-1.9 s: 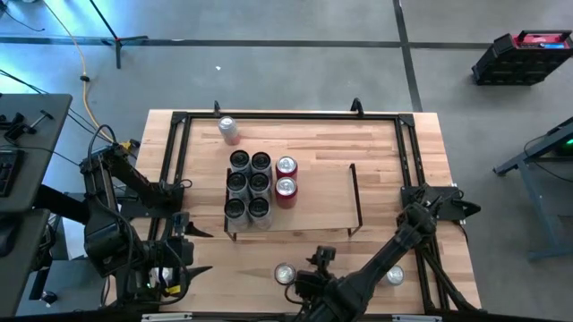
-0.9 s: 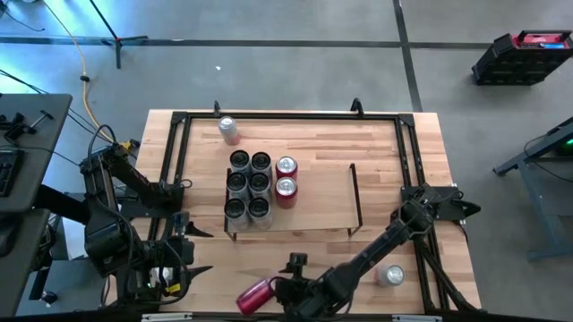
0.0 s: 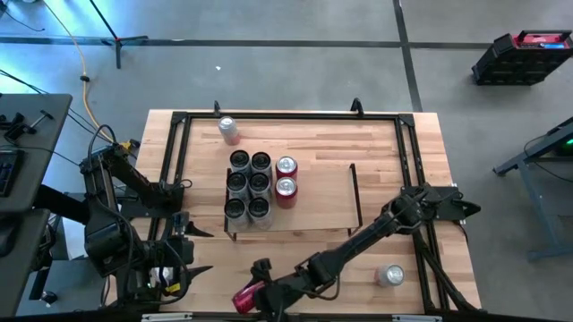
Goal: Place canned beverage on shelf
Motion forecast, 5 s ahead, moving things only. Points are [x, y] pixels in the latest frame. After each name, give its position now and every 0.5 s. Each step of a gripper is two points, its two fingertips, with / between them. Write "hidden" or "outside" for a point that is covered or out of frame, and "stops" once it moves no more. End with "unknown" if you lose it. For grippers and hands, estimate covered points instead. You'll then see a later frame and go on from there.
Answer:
red beverage can: [251, 297] [251, 297] [252, 297] [253, 296] [274, 290] [289, 287] hidden hidden hidden hidden [288, 285]
robot's right gripper: [252, 317]/[245, 291] [260, 309]/[252, 287] [261, 305]/[254, 284] [264, 302]/[257, 281] [285, 295]/[283, 275] [300, 299]/[301, 278] [292, 301]/[292, 278] [286, 295]/[286, 272] [277, 294]/[277, 271] [283, 295]/[283, 273] [277, 297]/[276, 277]

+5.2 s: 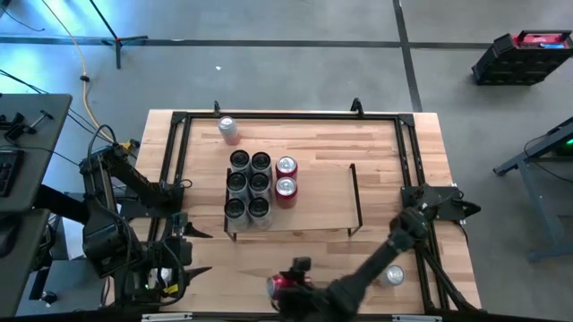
red beverage can: [288, 285] [296, 250] [291, 237] [294, 241] [294, 227] [293, 224] [292, 221] [295, 227] [297, 227] [299, 225] [300, 222]
robot's right gripper: [278, 295]/[280, 274] [281, 249]/[298, 233] [277, 233]/[294, 221] [280, 237]/[296, 223] [281, 223]/[298, 212] [280, 220]/[298, 208] [279, 218]/[297, 206] [278, 219]/[299, 205] [278, 215]/[299, 201] [282, 211]/[303, 199] [285, 214]/[305, 203]

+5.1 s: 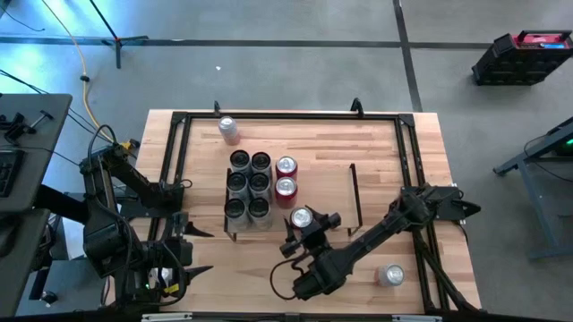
robot's right gripper: [286, 216]/[305, 205] [289, 215]/[307, 203] [289, 210]/[308, 198] [289, 208]/[308, 197] [289, 209]/[308, 198] [289, 206]/[309, 196] [291, 200]/[311, 190] [288, 195]/[308, 181] [316, 234]/[329, 212] [326, 225]/[333, 211] [317, 223]/[320, 210]

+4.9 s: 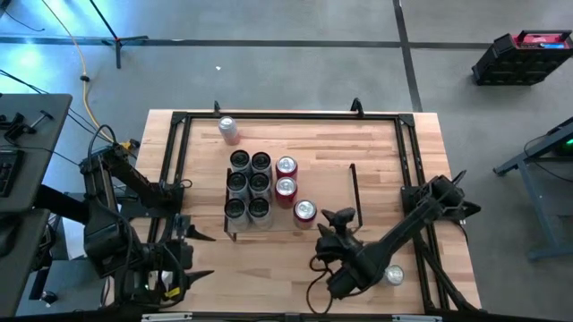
red beverage can: [304, 214] [303, 214] [297, 214] [293, 213] [287, 213] stops
robot's right gripper: [318, 223]/[322, 211] [312, 222]/[315, 210] [307, 224]/[310, 211] [301, 224]/[305, 210] [296, 224]/[300, 210] [294, 225]/[297, 211] [294, 232]/[298, 217] [282, 237]/[285, 220] [275, 230]/[278, 213] [276, 229]/[280, 212] [279, 223]/[283, 204]

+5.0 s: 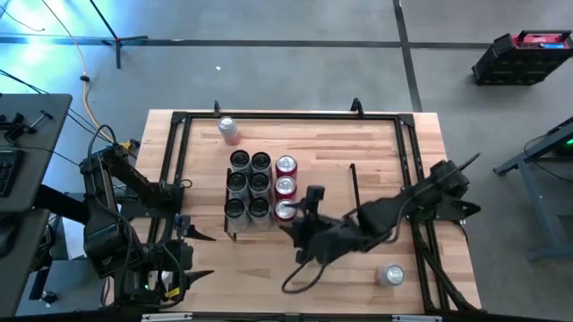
robot's left gripper: [216, 241]/[214, 270] [216, 241]/[213, 270] [216, 241]/[213, 270] [216, 242]/[212, 271] [216, 242]/[212, 271] [216, 242]/[212, 271] [216, 242]/[212, 271] [216, 242]/[212, 271] [220, 255]/[214, 285] [212, 268]/[203, 298] [210, 269]/[204, 299]
robot's right gripper: [279, 223]/[283, 204] [287, 184]/[291, 167] [282, 184]/[282, 167] [281, 185]/[281, 168] [281, 185]/[281, 168] [280, 184]/[280, 167] [283, 183]/[284, 166] [283, 186]/[283, 168] [308, 233]/[305, 212] [355, 267]/[355, 246] [387, 271]/[390, 252]

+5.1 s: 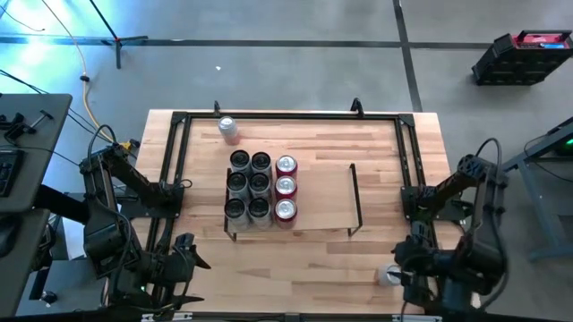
silver beverage can: [389, 276] [389, 276] [389, 276] [389, 276] [389, 276] hidden hidden hidden hidden [366, 266] [365, 266]
robot's right gripper: [389, 271]/[392, 252] [404, 271]/[411, 253] [393, 278]/[399, 252] [397, 286]/[396, 258] [403, 286]/[402, 258] [399, 287]/[395, 259] [398, 287]/[392, 261] [391, 285]/[389, 265] [371, 275]/[384, 263] [361, 269]/[379, 262] [357, 271]/[374, 263]

